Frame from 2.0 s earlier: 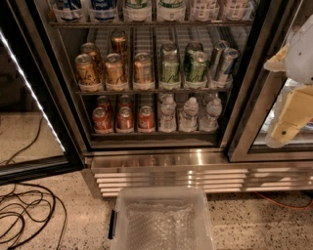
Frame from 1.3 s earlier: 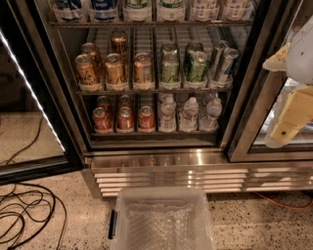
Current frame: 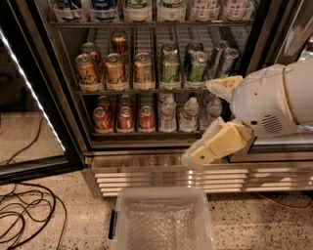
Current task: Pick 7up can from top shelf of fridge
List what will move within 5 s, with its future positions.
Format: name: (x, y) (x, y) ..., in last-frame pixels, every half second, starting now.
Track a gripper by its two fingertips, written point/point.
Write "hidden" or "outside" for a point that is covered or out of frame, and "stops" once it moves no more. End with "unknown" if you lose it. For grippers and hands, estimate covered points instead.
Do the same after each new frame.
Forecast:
robot gripper with yellow fingers: (185, 162)/(206, 84) (148, 142)/(190, 80) (127, 122)/(185, 71) (117, 105)/(184, 61) (119, 98)/(187, 55) (119, 91)/(188, 47) (118, 83)/(185, 35) (114, 77)/(183, 30) (105, 70)/(176, 29) (92, 69)/(163, 31) (95, 60)/(162, 23)

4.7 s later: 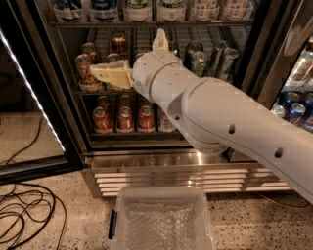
robot gripper with yellow fingers: (90, 68)/(160, 29) (97, 56)/(162, 20) (107, 45)/(162, 16) (115, 34)/(161, 14) (112, 26)/(157, 7) (106, 18)/(151, 1) (98, 13)/(145, 0) (99, 11)/(145, 0) (104, 9)/(149, 0) (107, 6)/(152, 0) (110, 2)/(155, 0)

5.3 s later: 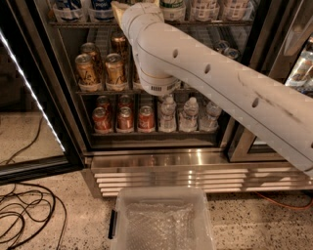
robot gripper with yellow fingers: (112, 2)/(156, 0) (119, 0)/(156, 0) (121, 0)/(153, 0) (123, 0)/(151, 0) (123, 0)/(152, 0) (124, 0)/(153, 0) (124, 0)/(153, 0) (124, 0)/(154, 0) (124, 0)/(155, 0) outside outside

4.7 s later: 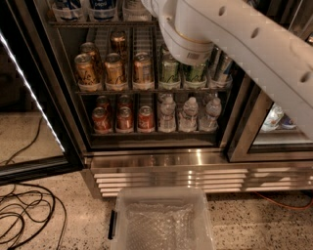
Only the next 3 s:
white and green 7up can: hidden hidden hidden (177, 25) (189, 31) (179, 39) (169, 49)
robot gripper with yellow fingers: outside outside outside (156, 27)/(187, 15) (164, 41)/(198, 26) (155, 50)/(189, 34) (146, 60)/(179, 44)

